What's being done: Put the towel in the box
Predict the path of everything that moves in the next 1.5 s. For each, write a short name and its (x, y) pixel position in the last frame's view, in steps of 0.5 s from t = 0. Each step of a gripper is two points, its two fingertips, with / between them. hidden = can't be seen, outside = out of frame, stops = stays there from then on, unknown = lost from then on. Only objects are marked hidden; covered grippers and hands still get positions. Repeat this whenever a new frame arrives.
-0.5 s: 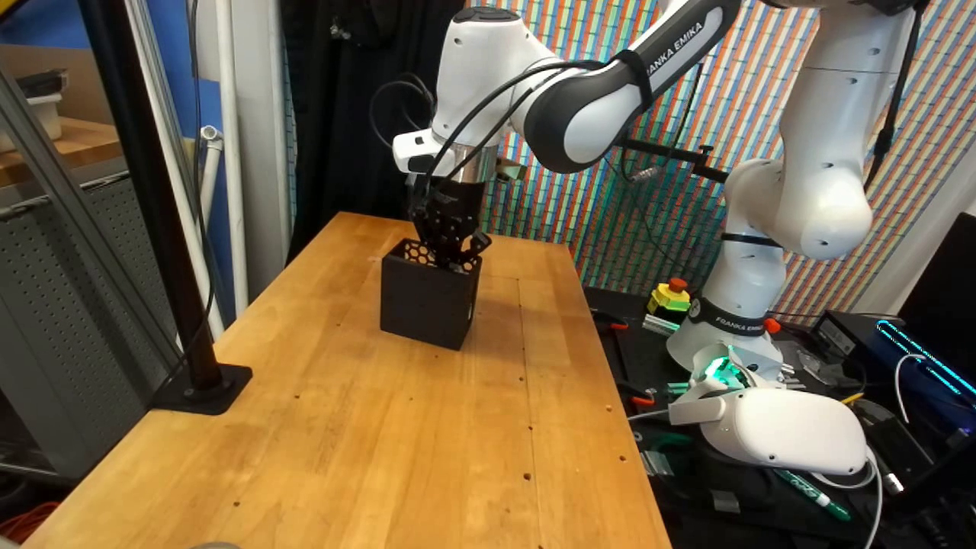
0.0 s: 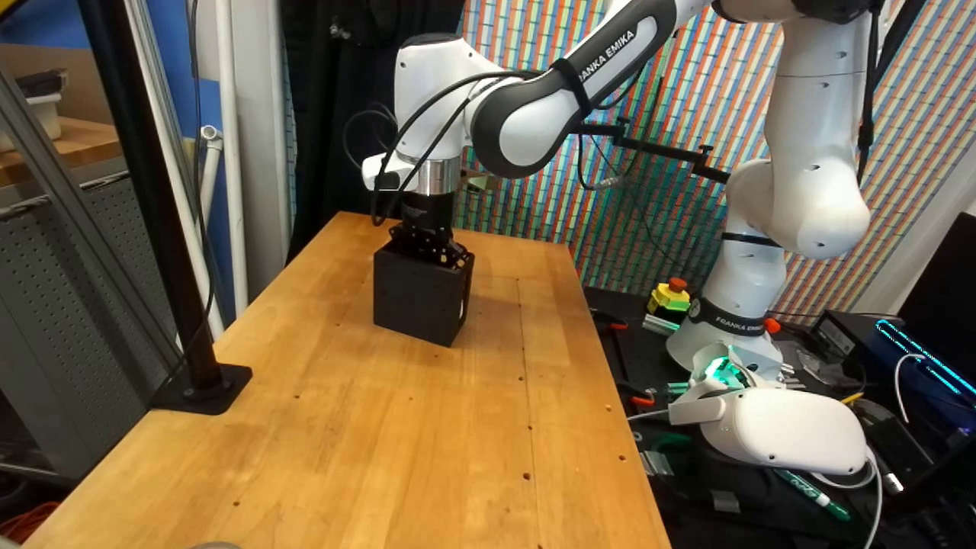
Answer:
gripper: (423, 285)/(430, 288) (420, 282)/(427, 285) (424, 270)/(432, 273) (440, 240)/(449, 245)

